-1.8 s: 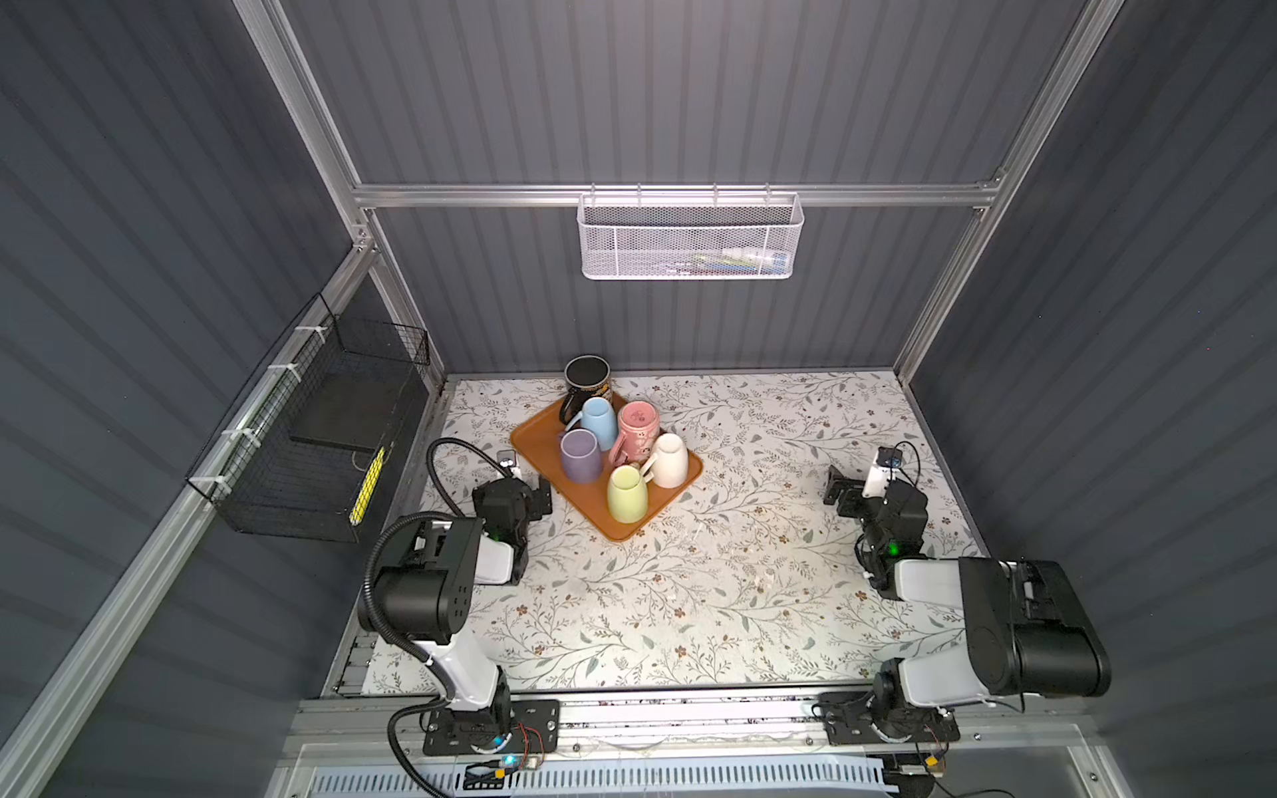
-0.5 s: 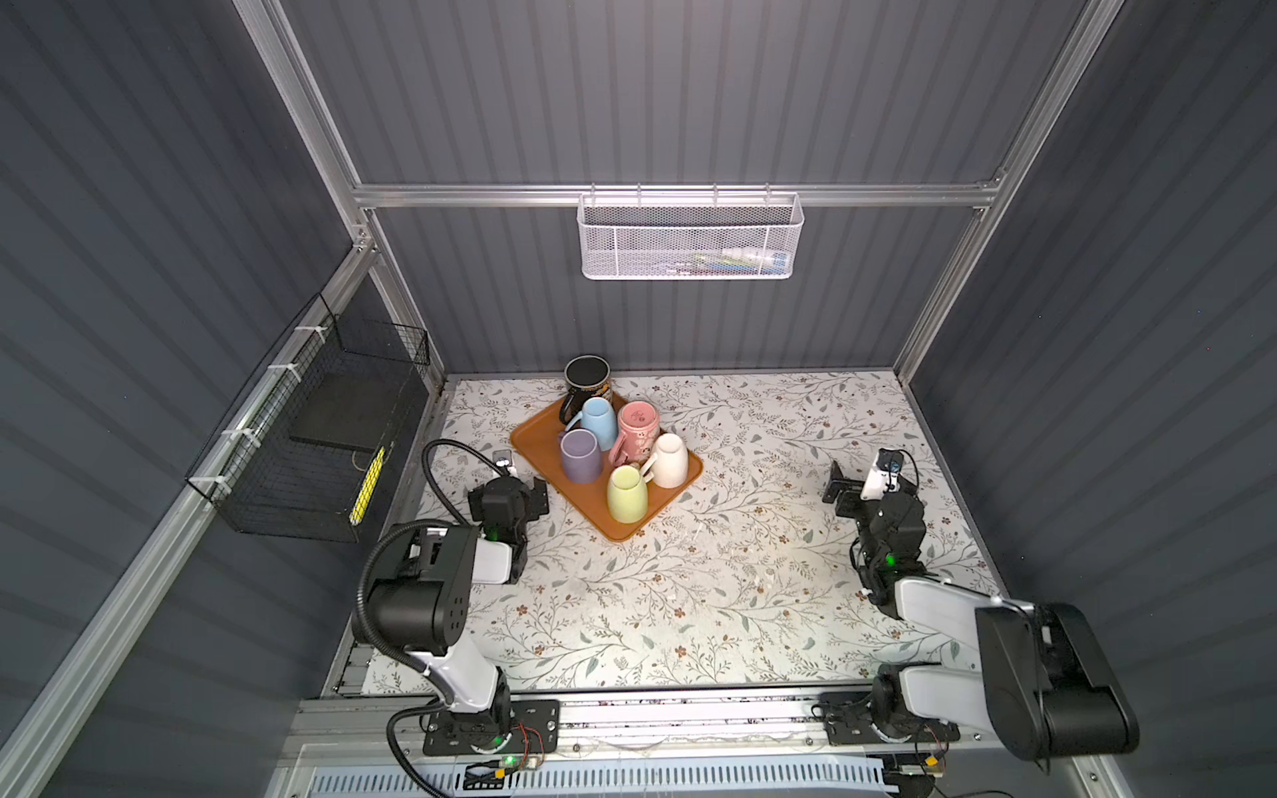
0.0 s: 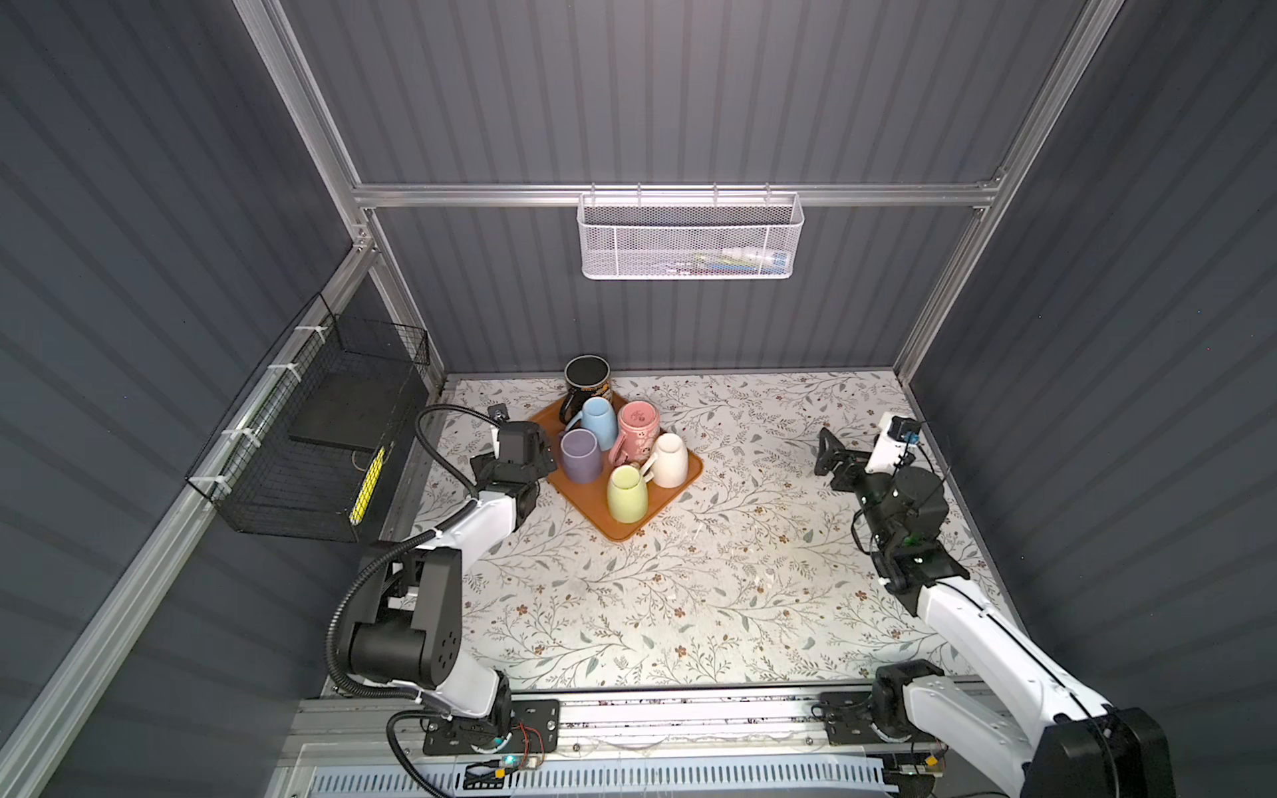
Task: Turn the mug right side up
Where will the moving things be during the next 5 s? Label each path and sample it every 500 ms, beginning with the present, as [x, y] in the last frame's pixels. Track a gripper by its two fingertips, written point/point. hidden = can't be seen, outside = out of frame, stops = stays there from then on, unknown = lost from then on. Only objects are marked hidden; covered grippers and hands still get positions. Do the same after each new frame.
orange tray: [607, 463] [607, 463] [607, 463] [607, 463] [607, 463] [607, 463] [607, 463] [611, 471] [630, 487] [654, 513] [669, 532]
black skull-patterned mug: [587, 383] [587, 383] [587, 383] [587, 383] [587, 383] [587, 383] [587, 383] [598, 388] [623, 402] [656, 423] [674, 440]
light blue mug: [597, 423] [597, 423] [597, 423] [597, 423] [597, 423] [597, 423] [597, 423] [605, 429] [624, 442] [652, 467] [668, 487]
purple mug: [581, 455] [581, 455] [581, 455] [581, 455] [581, 455] [581, 455] [581, 455] [585, 460] [601, 472] [624, 497] [637, 517]
pink mug: [636, 431] [636, 431] [636, 431] [636, 431] [636, 431] [636, 431] [636, 431] [643, 439] [662, 457] [690, 486] [706, 511]
light green mug: [626, 493] [626, 493] [626, 493] [626, 493] [626, 493] [626, 493] [626, 493] [626, 502] [638, 522] [658, 557] [668, 583]
white mug: [668, 461] [668, 461] [668, 461] [668, 461] [668, 461] [668, 461] [668, 461] [672, 472] [687, 494] [713, 531] [727, 560]
robot's left gripper: [488, 459]/[536, 445] [511, 482]/[556, 461] [522, 499]/[563, 473] [518, 516]/[559, 488] [517, 514]/[558, 486] [514, 515]/[556, 487] [508, 508]/[550, 479] [504, 513]/[547, 484] [506, 518]/[549, 489] [523, 520]/[556, 499] [557, 525]/[580, 511]
robot's right gripper: [823, 432]/[874, 438] [748, 447]/[783, 453] [713, 449]/[736, 459] [696, 459]/[710, 468] [689, 459]/[700, 466] [693, 462]/[699, 466] [696, 466]/[698, 467] [702, 480]/[704, 482] [719, 506]/[721, 507] [747, 545]/[749, 547] [767, 587]/[770, 589]

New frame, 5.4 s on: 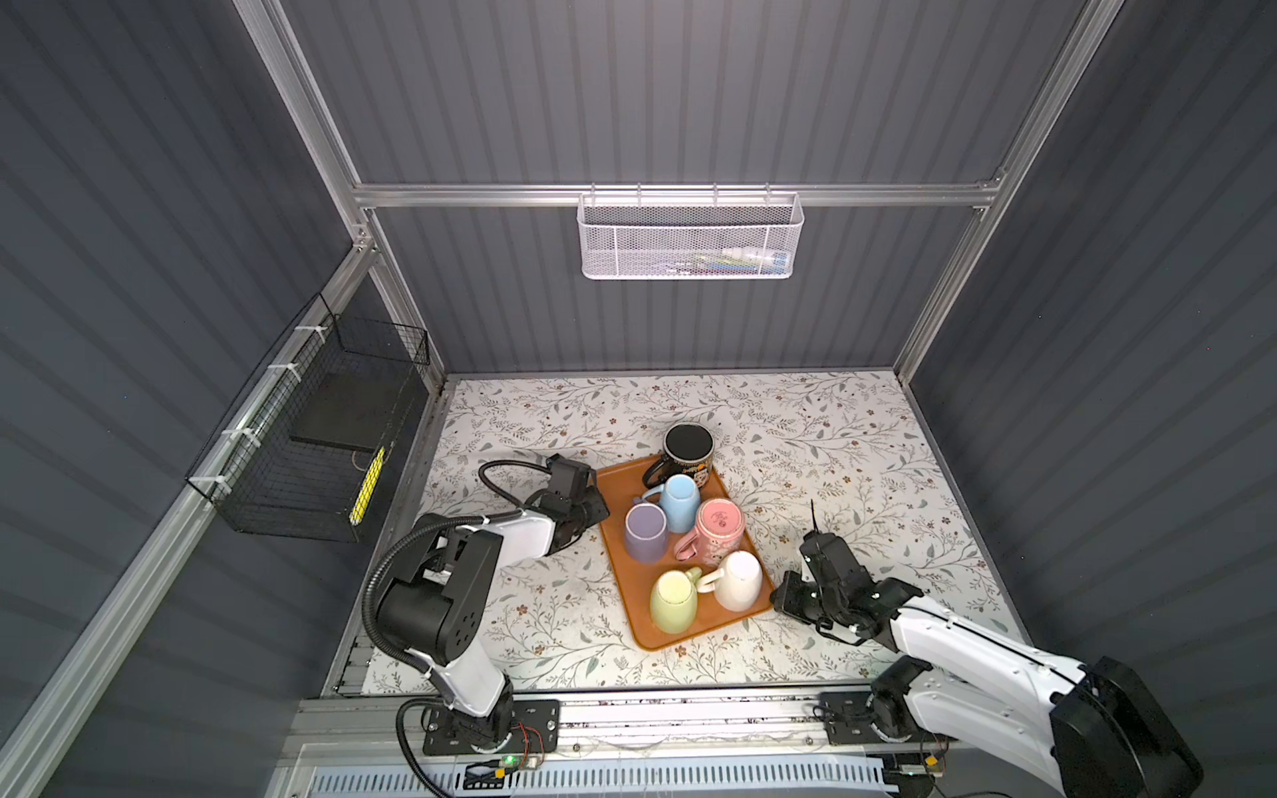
black skull-patterned mug: [686, 453] [699, 456] [712, 458] stops
robot's left gripper: [589, 510]/[604, 502] [607, 497]/[618, 491] [617, 493]/[628, 488] [613, 501]/[636, 494] [596, 482]/[622, 475] [619, 426]/[658, 425] [630, 416]/[665, 435] [649, 418]/[672, 447] [675, 441]/[684, 463] [683, 447]/[690, 464] [687, 461]/[693, 476]
robot's right gripper: [772, 599]/[775, 600] [774, 609]/[776, 610] [775, 616]/[778, 617] [767, 606]/[785, 611] [773, 583]/[795, 586] [762, 547]/[796, 545] [761, 537]/[795, 529] stops

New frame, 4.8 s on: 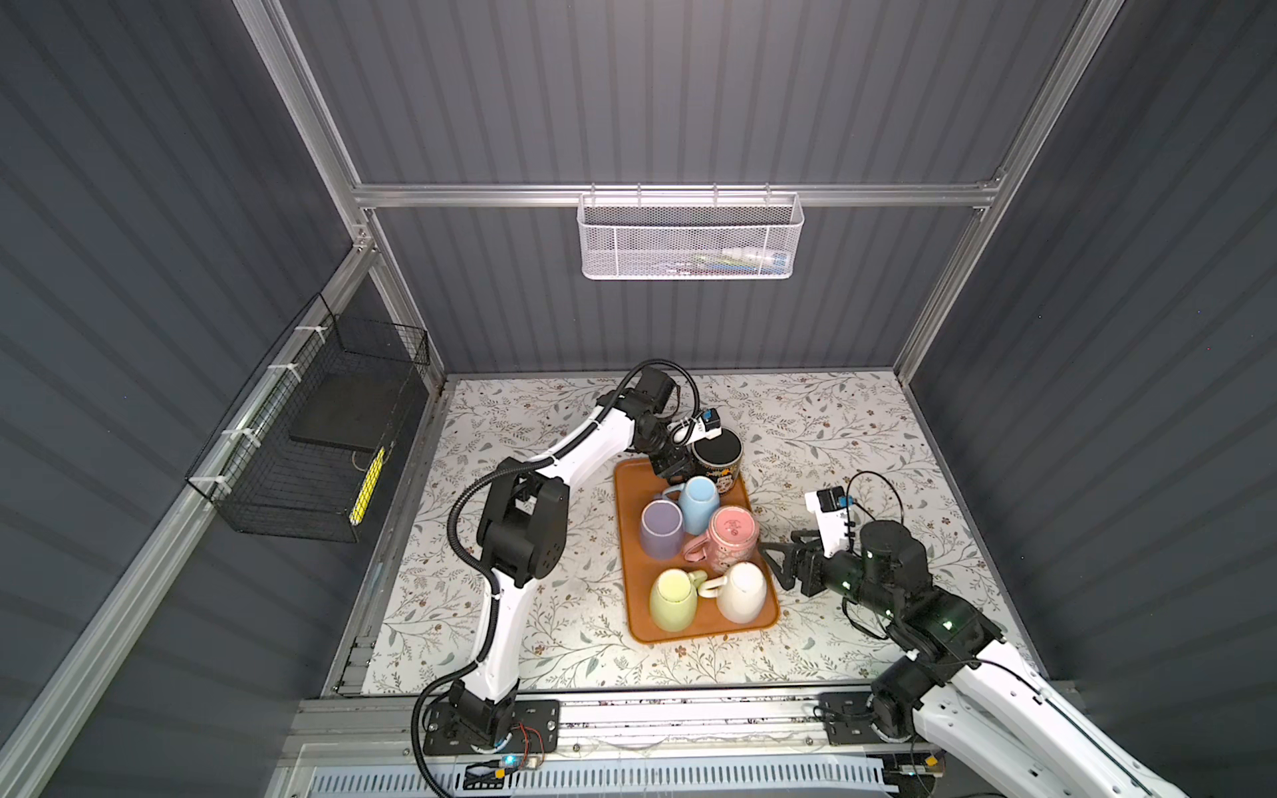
black skull-patterned mug: [714, 459] [716, 459] [718, 461] [718, 461] [718, 461] [717, 459] [714, 444] [714, 422] [713, 397] [704, 357] [694, 352]
robot's left gripper: [687, 456]/[693, 472] [689, 462]/[693, 476] [689, 466]/[691, 473] [688, 465]/[691, 472] [689, 466]/[691, 472] [688, 466]/[691, 472] [683, 450]/[687, 457] [682, 433]/[687, 438] [686, 422]/[692, 427] [686, 391]/[693, 393] [685, 387]/[690, 387]
robot's right gripper: [760, 546]/[791, 535] [759, 544]/[791, 533] [759, 544]/[790, 534] [760, 544]/[791, 533] [763, 543]/[794, 532] [763, 543]/[795, 533] [763, 543]/[795, 533] [761, 543]/[794, 533] [757, 541]/[787, 530] [768, 511]/[783, 499] [762, 462]/[769, 453]

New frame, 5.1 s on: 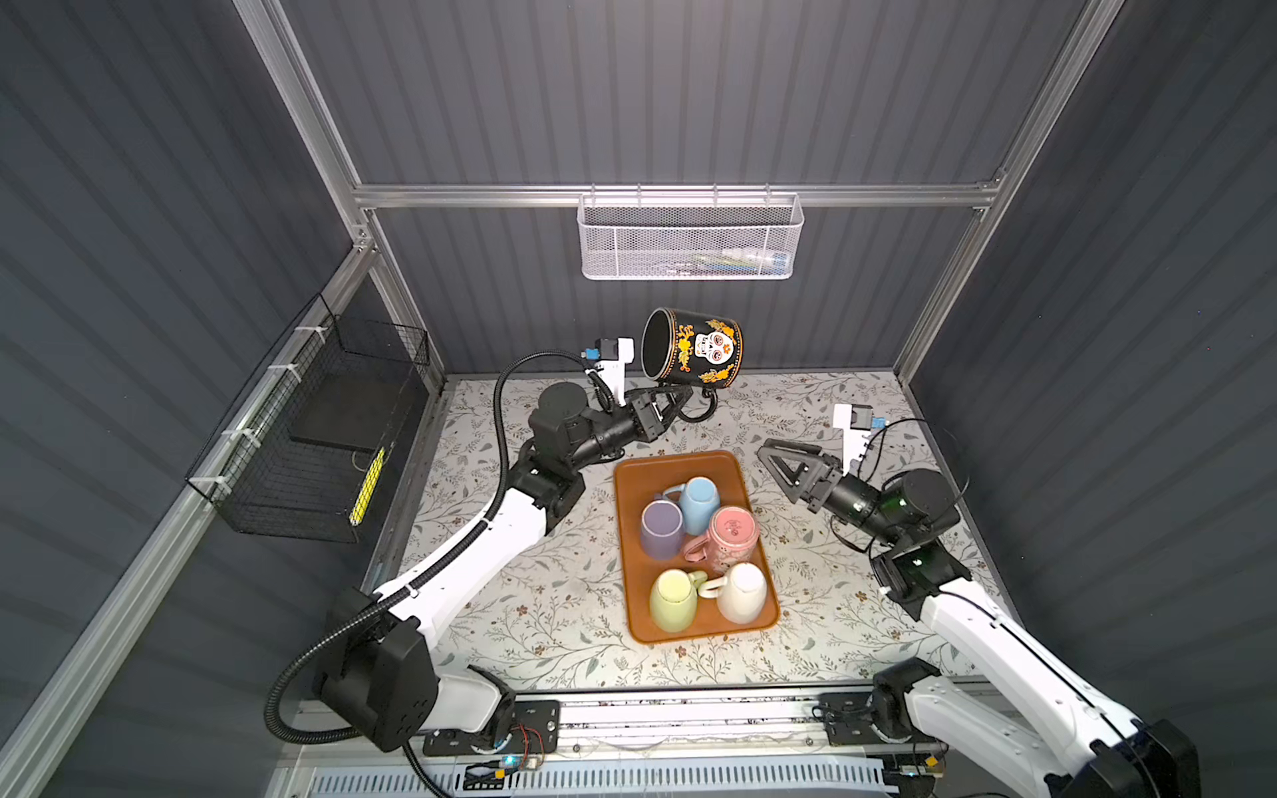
black skull-patterned mug: [692, 351] [681, 344] [678, 338] [680, 341] [677, 341] [676, 351] [697, 364] [718, 389] [753, 395] [767, 401] [770, 403]
robot's left gripper: [684, 388]/[689, 387] [677, 379]/[680, 379] [676, 380]/[677, 379] [681, 382]/[682, 382] [680, 383]/[681, 382] [678, 387]/[679, 387] [660, 399]/[674, 397] [605, 429]/[647, 422] [580, 463]/[625, 454] [572, 487]/[618, 480] [565, 508]/[612, 503]
robot's right gripper: [759, 451]/[765, 444] [736, 409]/[738, 406] [701, 397]/[702, 396] [691, 386]/[692, 385] [691, 383]/[691, 383] [690, 388]/[690, 388] [711, 400]/[712, 401] [732, 423]/[736, 424] [767, 419]/[775, 420] stops

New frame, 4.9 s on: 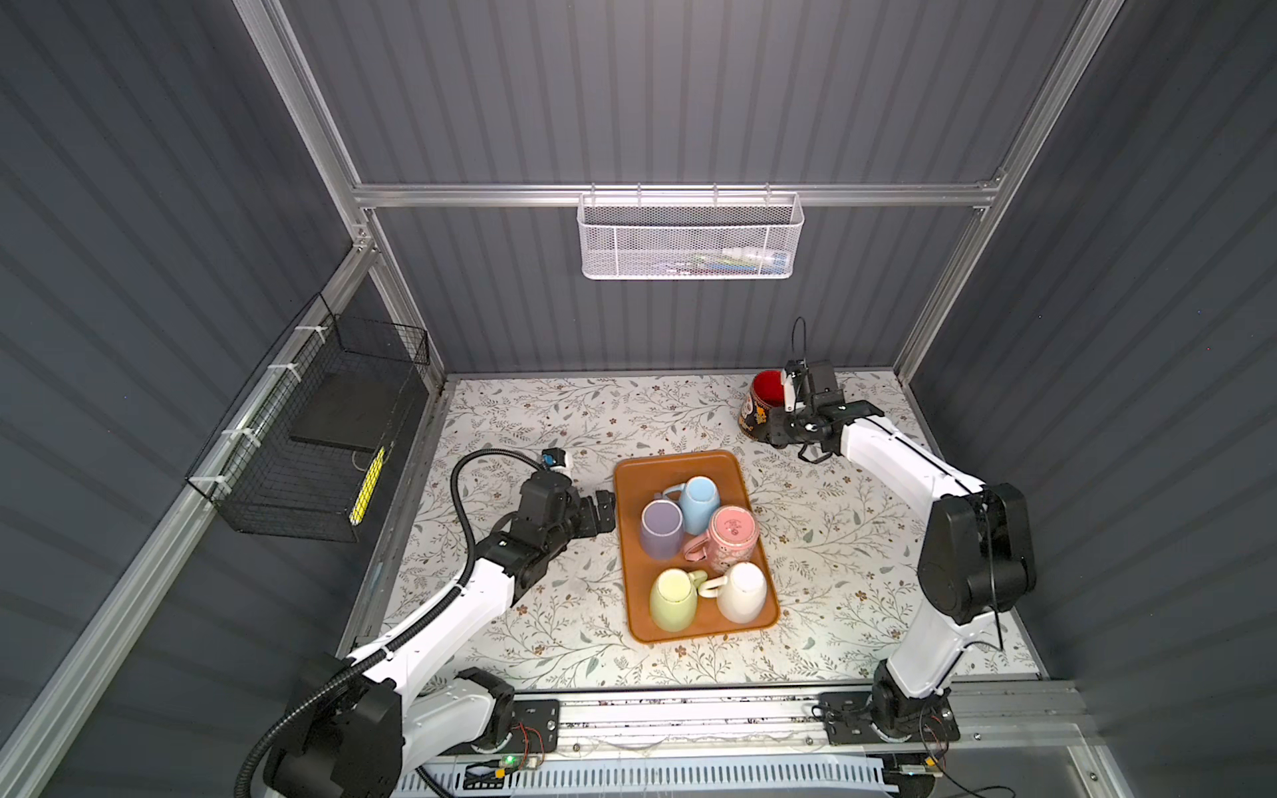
robot's left gripper: [567, 503]/[614, 498] [563, 512]/[610, 507] [564, 513]/[610, 508] [564, 514]/[611, 509] [557, 492]/[606, 487] [585, 455]/[632, 461] [629, 445]/[661, 480] [653, 446]/[666, 481] [654, 451]/[660, 476] [662, 458]/[663, 489] [680, 469]/[677, 500]
robot's right gripper: [775, 425]/[783, 424] [772, 422]/[781, 422] [774, 425]/[782, 424] [769, 428]/[786, 427] [769, 423]/[797, 423] [777, 463]/[803, 464] [779, 499]/[799, 496] [780, 510]/[798, 505] [783, 515]/[802, 511] stops

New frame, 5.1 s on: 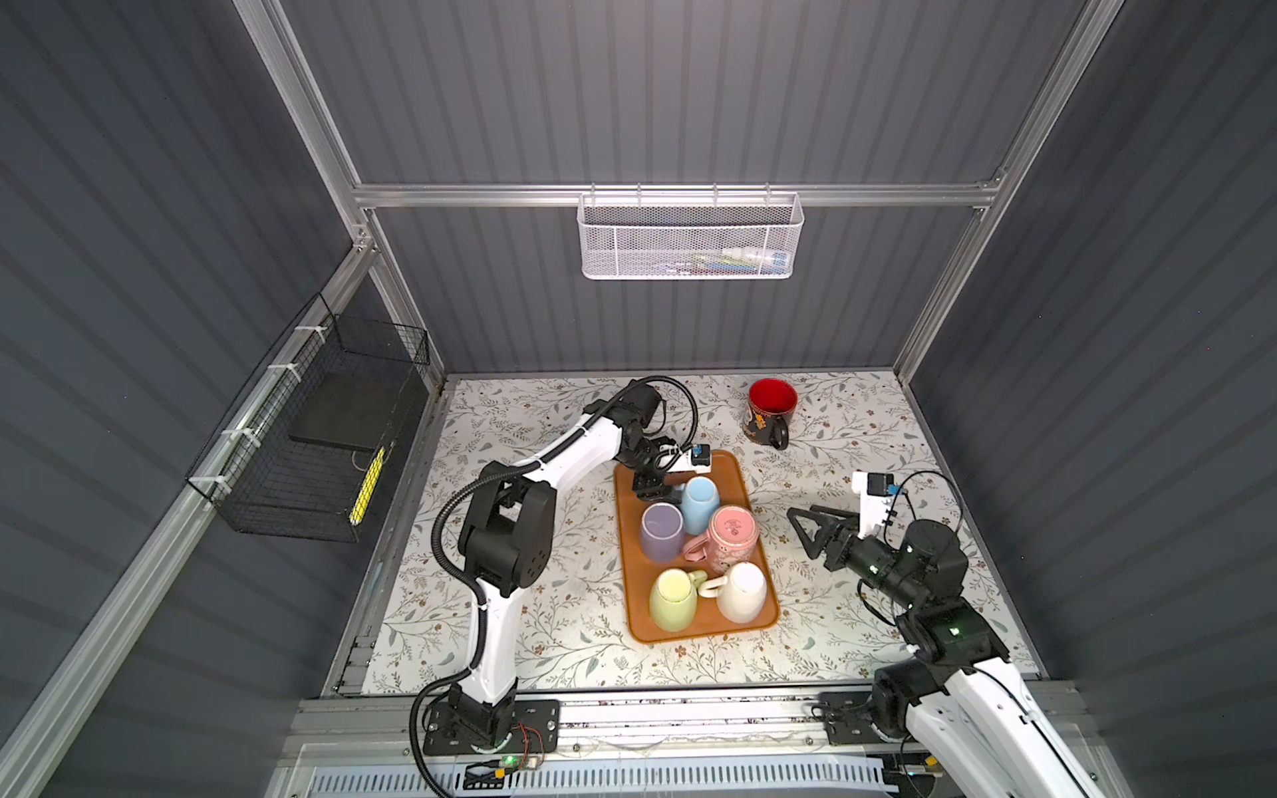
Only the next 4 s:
robot's left gripper: [681, 471]/[678, 501] [682, 483]/[678, 507] [679, 495]/[677, 511] [677, 499]/[677, 505] [683, 492]/[684, 498] [681, 480]/[687, 497] [682, 488]/[687, 505] stops

